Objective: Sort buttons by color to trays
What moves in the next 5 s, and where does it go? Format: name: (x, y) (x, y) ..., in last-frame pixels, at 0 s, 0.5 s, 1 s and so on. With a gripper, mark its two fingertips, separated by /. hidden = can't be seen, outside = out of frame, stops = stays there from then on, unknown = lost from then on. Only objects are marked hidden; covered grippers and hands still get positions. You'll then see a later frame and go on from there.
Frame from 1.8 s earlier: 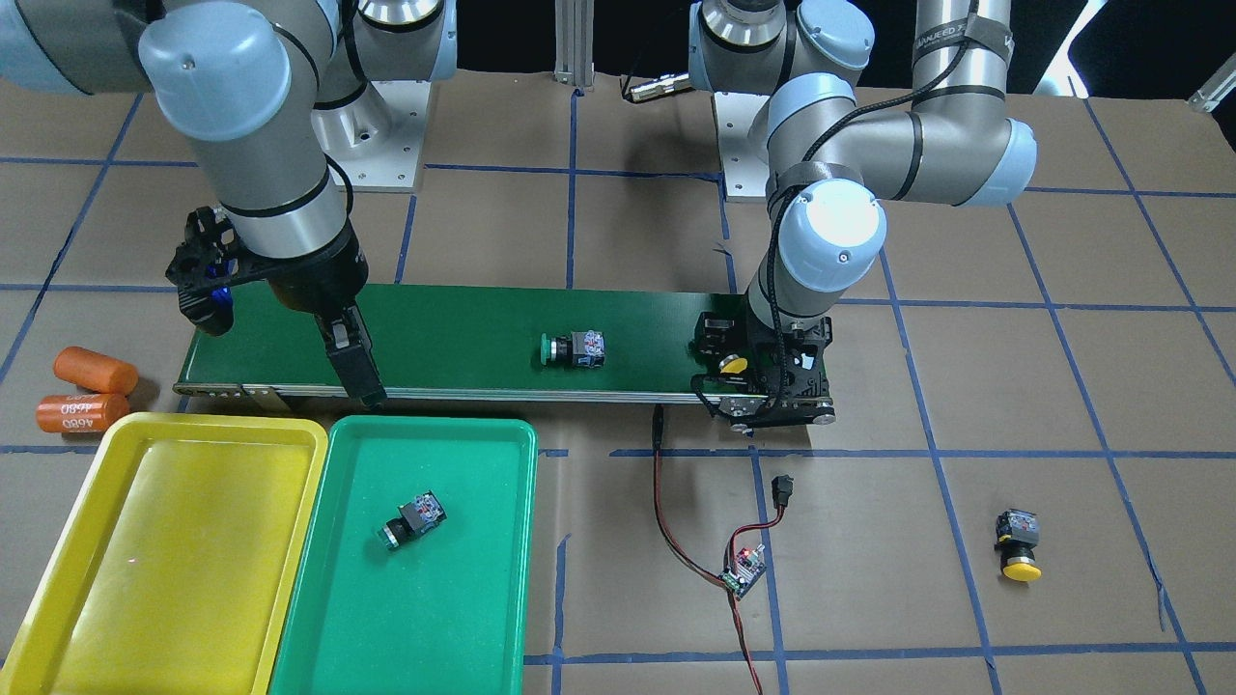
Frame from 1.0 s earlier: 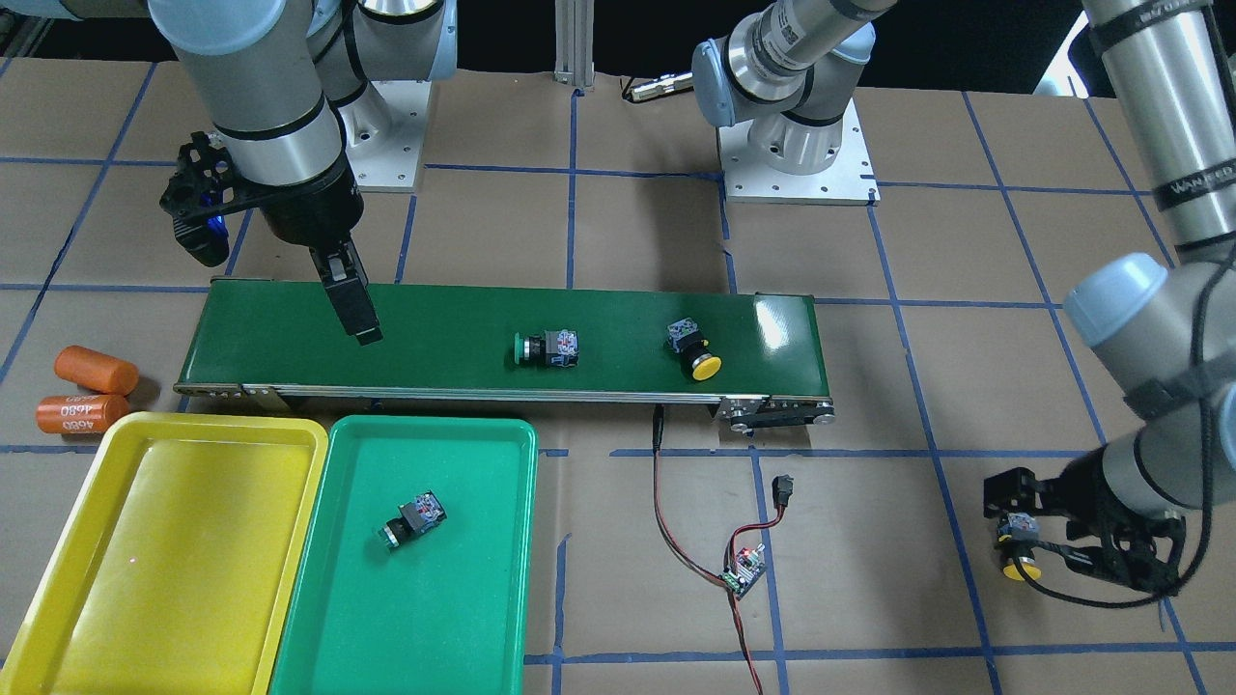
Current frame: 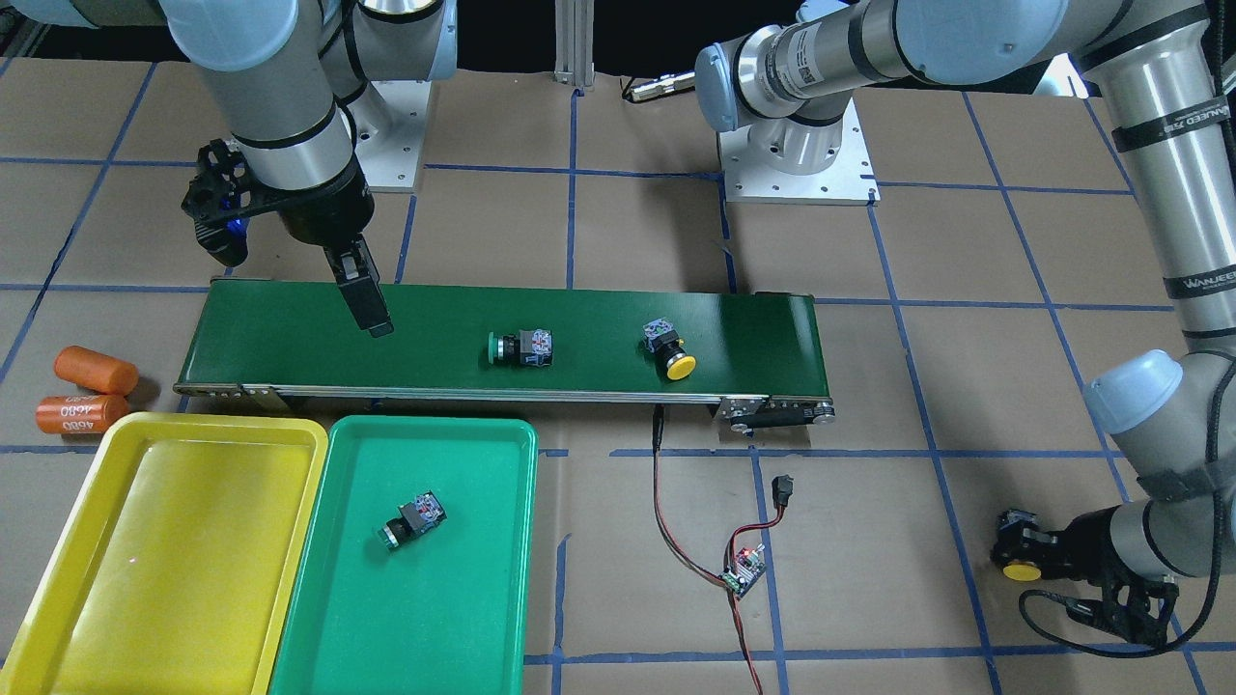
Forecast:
green-capped push button: (519, 347) (505, 347) (491, 347) (478, 347) (465, 347) (453, 348) (443, 350) (432, 351) (428, 350) (419, 383) (409, 429)
yellow-capped push button: (668, 349) (655, 349) (642, 349) (629, 349) (616, 348) (603, 347) (591, 347) (579, 347) (564, 347) (552, 347) (541, 346)
yellow-capped push button: (1018, 544) (951, 481) (885, 418) (826, 375) (772, 351) (744, 343) (731, 344) (718, 345) (703, 346) (692, 346) (682, 346)
robot's left gripper: (1046, 572)/(991, 552) (1006, 551)/(981, 543) (919, 454)/(893, 449) (812, 369)/(788, 368) (766, 352)/(742, 353) (786, 358)/(732, 359) (820, 329)/(744, 330) (860, 236)/(773, 236) (868, 221)/(781, 221) (880, 223)/(790, 222) (887, 219)/(794, 218)
robot's right gripper: (382, 329)/(362, 268) (387, 332)/(367, 271) (400, 336)/(380, 275) (424, 354)/(405, 294) (439, 368)/(424, 308) (442, 369)/(426, 310) (441, 375)/(426, 316) (442, 365)/(433, 332) (438, 361)/(429, 334) (428, 387)/(413, 365) (418, 445)/(400, 428)

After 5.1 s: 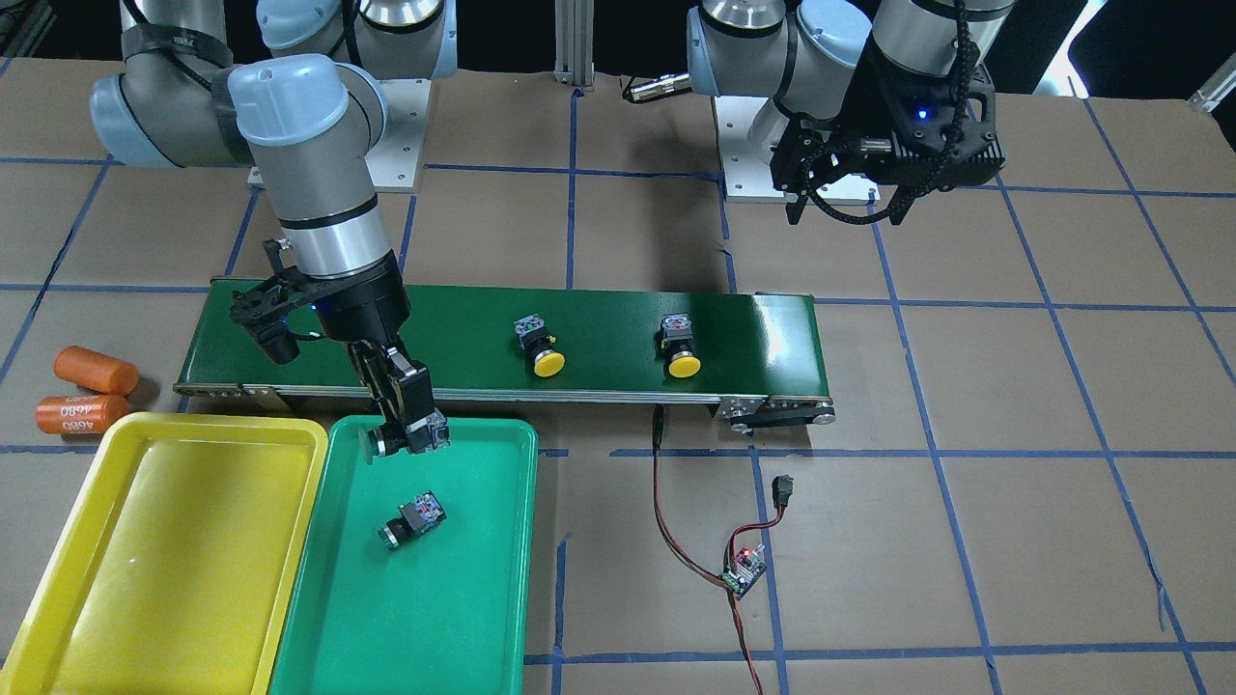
green-capped push button: (408, 436) (487, 510) (494, 517) stops
yellow-capped push button: (539, 346) (523, 346) (510, 346) (497, 346) (485, 345) (474, 345) (463, 344) (430, 356) (364, 386) (296, 435) (224, 505)
yellow-capped push button: (680, 346) (664, 346) (651, 345) (638, 344) (626, 344) (615, 344) (603, 344) (591, 344) (577, 344) (564, 343) (552, 342)
robot's left gripper: (887, 216)/(795, 216) (885, 211)/(794, 211) (888, 189)/(799, 190) (903, 211)/(816, 219) (899, 184)/(812, 192) (905, 204)/(817, 211) (914, 230)/(824, 236) (920, 239)/(829, 246) (918, 246)/(828, 254) (923, 252)/(833, 262) (913, 250)/(824, 258)
robot's right gripper: (416, 449)/(398, 431) (418, 451)/(381, 416) (431, 408)/(389, 375) (439, 345)/(372, 324) (462, 325)/(385, 331) (484, 319)/(412, 329) (487, 326)/(419, 334) (466, 323)/(428, 326) (428, 339)/(398, 340) (257, 445)/(224, 438) (147, 533)/(99, 515)

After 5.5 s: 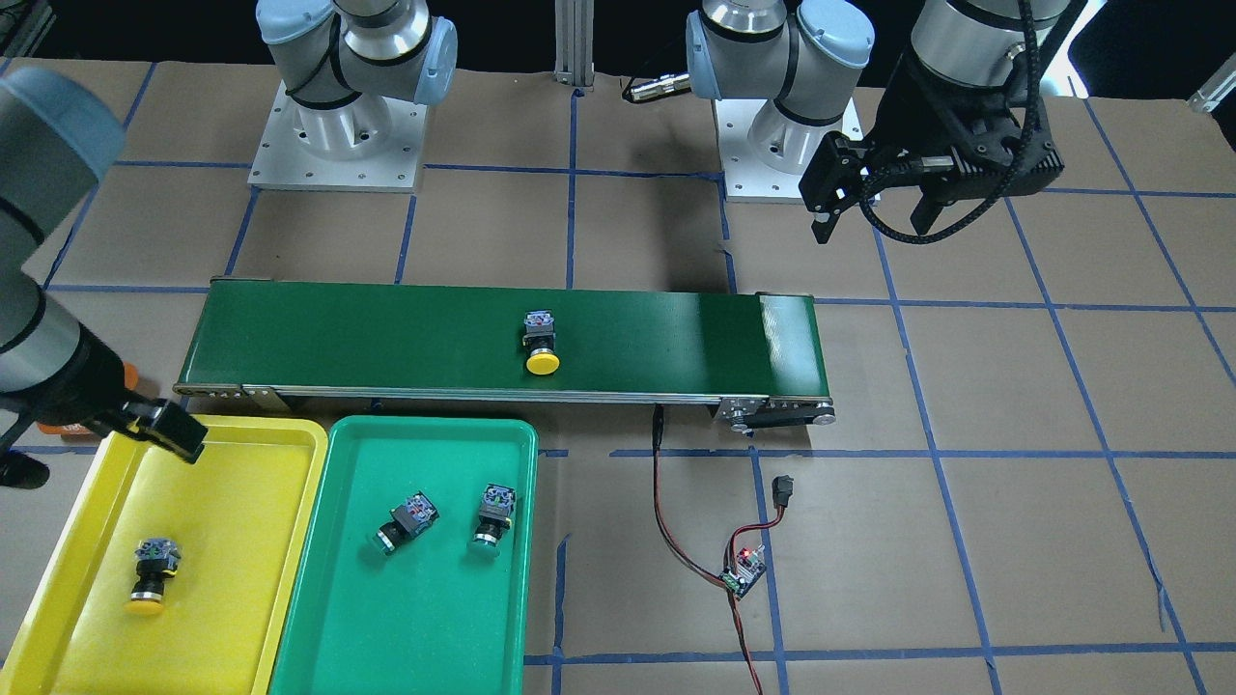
yellow-capped push button: (541, 342) (529, 342) (517, 342) (505, 342) (492, 342) (476, 345) (459, 351) (369, 405) (244, 483) (218, 515) (226, 532)
robot's left gripper: (910, 232)/(820, 239) (898, 236)/(811, 243) (903, 211)/(813, 217) (914, 191)/(822, 197) (923, 200)/(831, 209) (930, 194)/(838, 204) (925, 193)/(834, 202) (911, 196)/(822, 204) (918, 212)/(827, 221) (925, 224)/(833, 232) (925, 223)/(834, 232)
robot's right gripper: (194, 453)/(113, 429) (335, 328)/(248, 319) (453, 317)/(375, 316) (490, 333)/(419, 329) (505, 334)/(437, 330) (508, 337)/(451, 334) (477, 346)/(448, 343) (386, 391)/(353, 386) (236, 503)/(201, 496) (244, 456)/(162, 439) (320, 312)/(229, 305)

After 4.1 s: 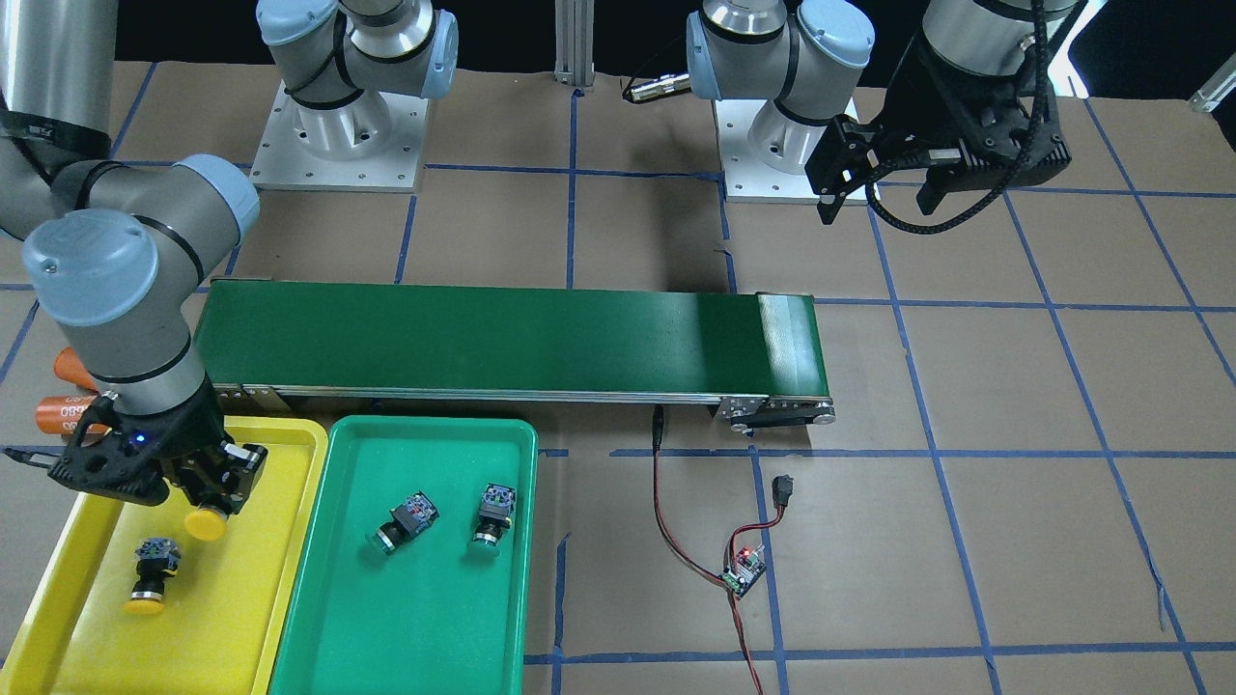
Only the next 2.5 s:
yellow-capped push button: (212, 502) (220, 519) (228, 536) stops
robot's right gripper: (227, 508)/(184, 498) (260, 428)/(175, 413) (338, 285)/(245, 278) (377, 252)/(288, 246) (364, 234)/(273, 225) (349, 222)/(258, 213)

